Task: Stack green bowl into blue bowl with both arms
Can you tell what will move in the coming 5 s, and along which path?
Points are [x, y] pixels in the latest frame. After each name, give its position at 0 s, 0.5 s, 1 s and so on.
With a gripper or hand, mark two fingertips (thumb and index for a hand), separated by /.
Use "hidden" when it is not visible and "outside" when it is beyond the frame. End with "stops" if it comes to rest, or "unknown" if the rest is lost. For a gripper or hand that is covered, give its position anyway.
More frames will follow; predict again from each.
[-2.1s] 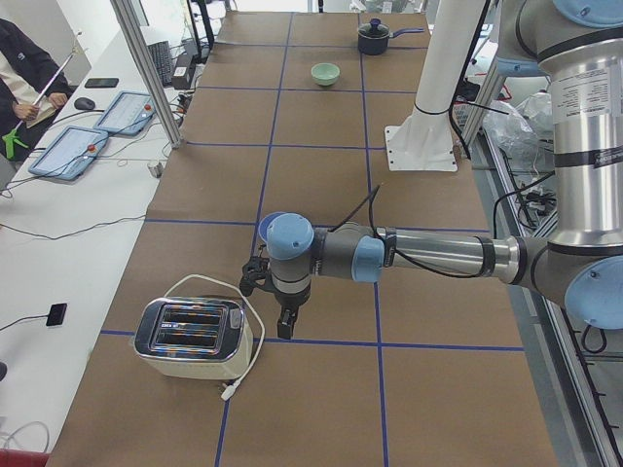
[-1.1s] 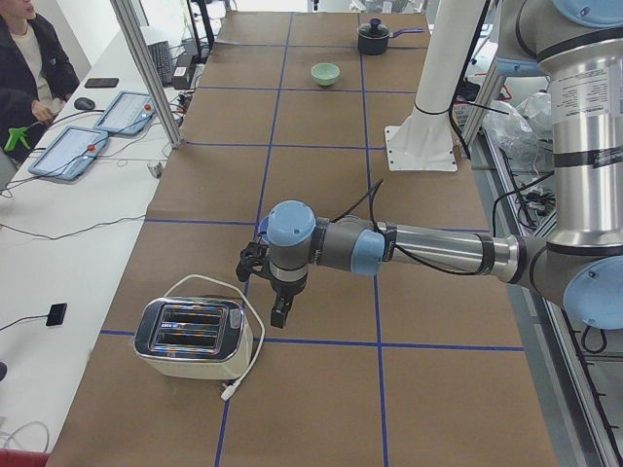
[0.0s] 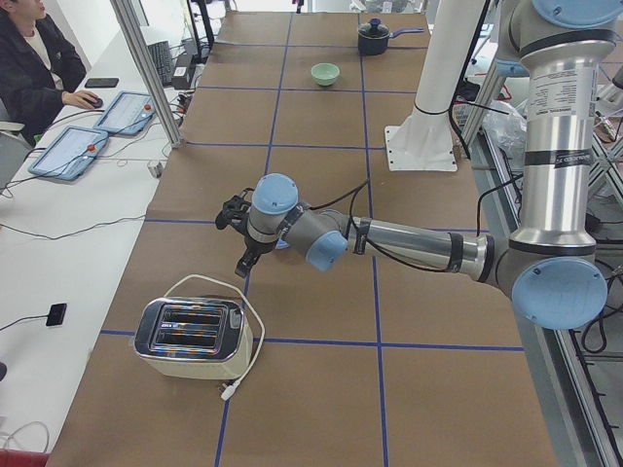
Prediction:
blue bowl: [277, 230] [277, 230] [277, 231] [280, 215] [285, 183] [290, 150] [306, 138] [310, 137] stops
hand on the left: [94, 100]/[100, 105] [91, 97]/[98, 98] [88, 95]/[96, 92] [100, 85]/[108, 81] [128, 69]/[136, 65] [156, 53]/[165, 50] [156, 51]/[165, 48] [150, 46]/[158, 41] [144, 40]/[150, 33] [108, 37]/[111, 28] [81, 40]/[84, 31]
robot's left gripper: [243, 273]/[262, 247] [267, 260]/[276, 236] [269, 254]/[276, 233] [272, 244]/[273, 241] [276, 202]/[276, 201] [293, 158]/[293, 157] [304, 147]/[305, 146] [310, 148]/[310, 147] [308, 149]/[310, 143] [301, 148]/[306, 131] [267, 178]/[278, 160]
robot's right gripper: [301, 15]/[297, 7] [300, 26]/[297, 18] [301, 27]/[297, 18] [301, 27]/[297, 18] [301, 27]/[298, 19] [301, 27]/[298, 19] [301, 27]/[298, 19] [301, 27]/[298, 19] [301, 27]/[298, 19] [301, 28]/[298, 20] [306, 43]/[305, 36]

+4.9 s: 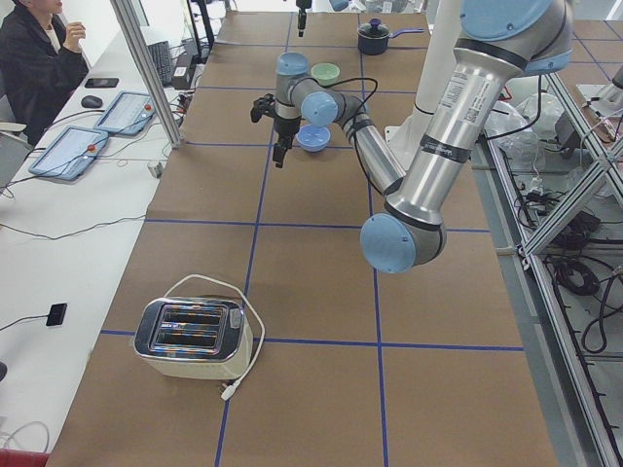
green bowl: [325, 74] [325, 74] [325, 74] [325, 74] [316, 77] [306, 80] [299, 85] [304, 102] [309, 119] [313, 133] [313, 134]
hand on the left: [80, 34]/[82, 24] [85, 55]/[88, 50] [89, 77]/[95, 76] [94, 98]/[101, 102] stops
robot's left gripper: [281, 165]/[290, 147] [233, 225]/[251, 203] [236, 291]/[255, 262] [246, 310]/[264, 279] [249, 316]/[267, 285] [258, 326]/[270, 292] stops
robot's right gripper: [303, 38]/[302, 31] [316, 52]/[315, 44] [326, 66]/[324, 57] [329, 72]/[327, 66] [328, 70]/[328, 69] [314, 69]/[314, 68] [303, 83]/[303, 83] [313, 111]/[313, 111] [318, 123]/[318, 122] stops

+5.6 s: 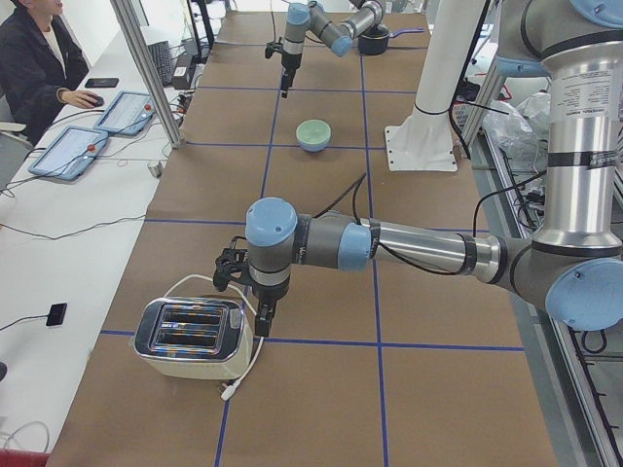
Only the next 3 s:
robot's left gripper: [264, 330]/[273, 296] [271, 332]/[278, 296] [286, 345]/[290, 309] stops
robot's right gripper: [289, 103]/[294, 94] [274, 63]/[277, 53] [289, 38]/[290, 29] [314, 20]/[316, 11] [321, 16]/[323, 8] stops

